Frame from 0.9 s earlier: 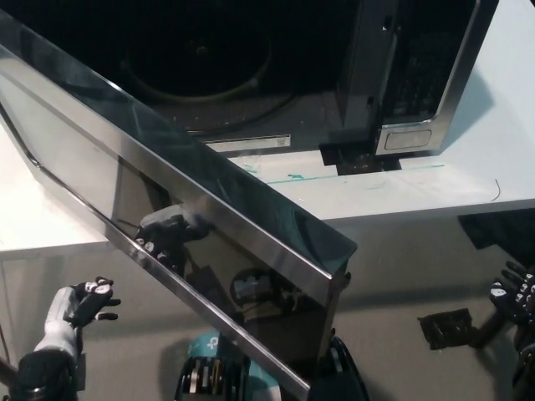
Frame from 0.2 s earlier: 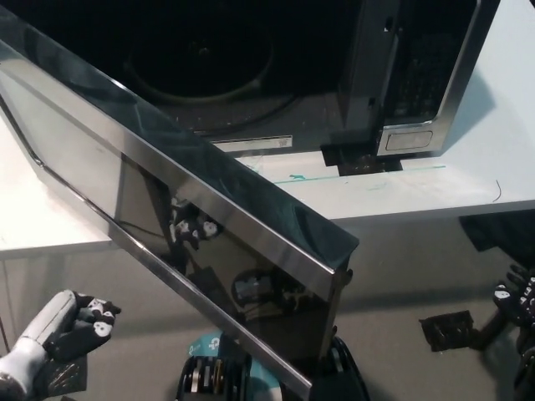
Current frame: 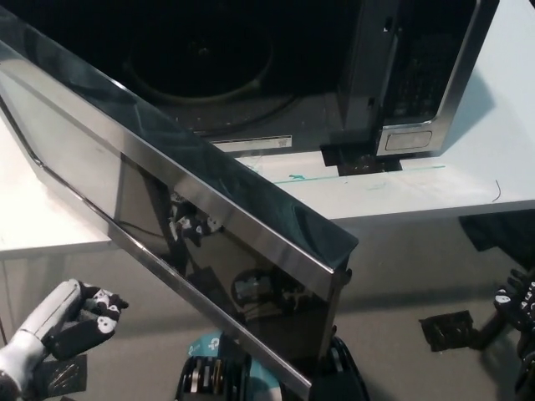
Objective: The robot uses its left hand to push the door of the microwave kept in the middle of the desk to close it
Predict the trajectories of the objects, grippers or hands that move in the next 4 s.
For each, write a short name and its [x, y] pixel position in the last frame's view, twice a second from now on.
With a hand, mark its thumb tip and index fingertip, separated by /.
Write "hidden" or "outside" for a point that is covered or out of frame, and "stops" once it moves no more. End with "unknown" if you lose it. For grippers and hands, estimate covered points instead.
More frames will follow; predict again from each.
black and steel microwave door: [172, 200] [175, 195] [198, 150] [205, 105] [201, 84] stops
left robot hand: [115, 310]/[127, 305] [156, 240]/[143, 226] [200, 193]/[191, 173] [212, 152]/[206, 133] [206, 134]/[200, 120] [193, 128]/[185, 108] [176, 211]/[164, 203] [144, 273]/[133, 270] [114, 283]/[103, 283]
right robot hand: [499, 291]/[508, 278] [499, 297]/[514, 283] [501, 301]/[514, 284] [503, 305]/[513, 290] [504, 308]/[512, 296] [503, 312]/[516, 299] [504, 310]/[513, 292] [506, 290]/[513, 277] [505, 286]/[514, 273]

